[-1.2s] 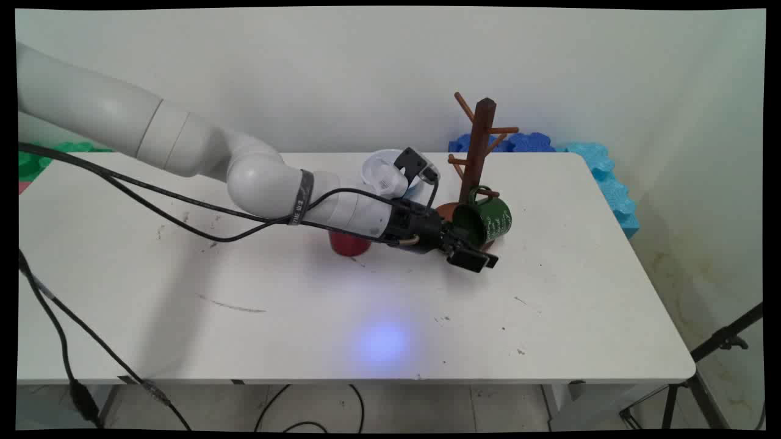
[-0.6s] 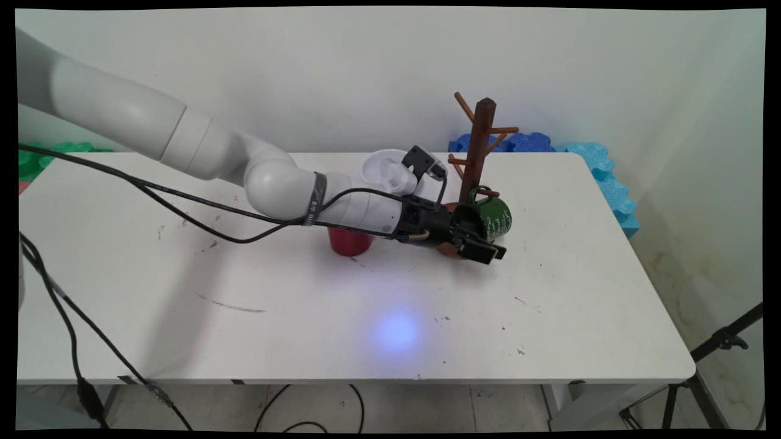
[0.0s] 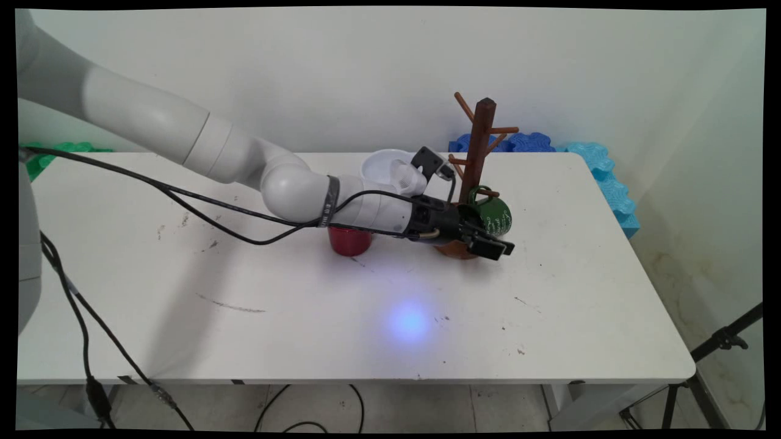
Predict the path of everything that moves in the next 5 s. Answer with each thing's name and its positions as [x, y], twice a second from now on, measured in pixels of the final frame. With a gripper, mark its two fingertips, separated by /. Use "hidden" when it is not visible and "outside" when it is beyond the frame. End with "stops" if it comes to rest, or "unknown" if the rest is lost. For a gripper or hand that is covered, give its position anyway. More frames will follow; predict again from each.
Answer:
green mug: [483, 220] [483, 220] [487, 220] [491, 221] [494, 221] [496, 222] [498, 223] [460, 238] [401, 236] [370, 235] [344, 235]
robot gripper: [512, 250]/[491, 218] [517, 248]/[494, 218] [512, 244]/[496, 223] [506, 239]/[499, 230] [504, 239]/[501, 233] [505, 241]/[501, 235] [505, 243]/[502, 237] [466, 260]/[463, 252] [402, 261]/[399, 252] [367, 261]/[366, 253] [337, 261]/[338, 254]

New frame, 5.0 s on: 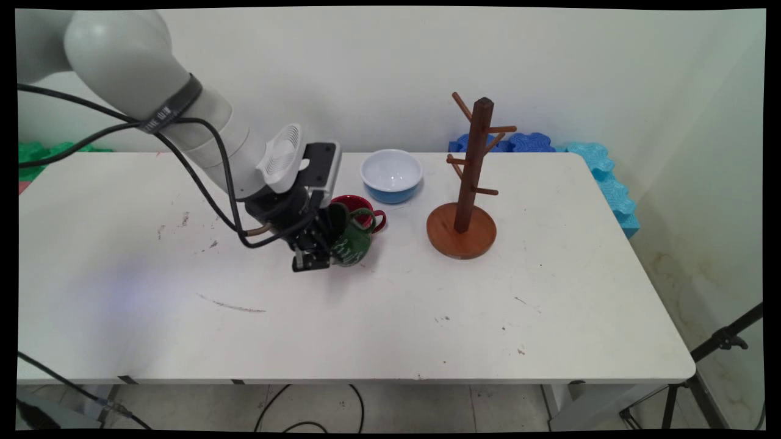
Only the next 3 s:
green mug: [344, 235] [342, 249] [339, 263] [344, 267] [349, 271] [353, 276] [354, 276]
robot gripper: [337, 261]/[338, 254] [334, 274]/[336, 267] [332, 288]/[333, 280] [337, 291]/[338, 283] [341, 294]/[342, 286] [342, 302]/[344, 284] [344, 313]/[347, 277]

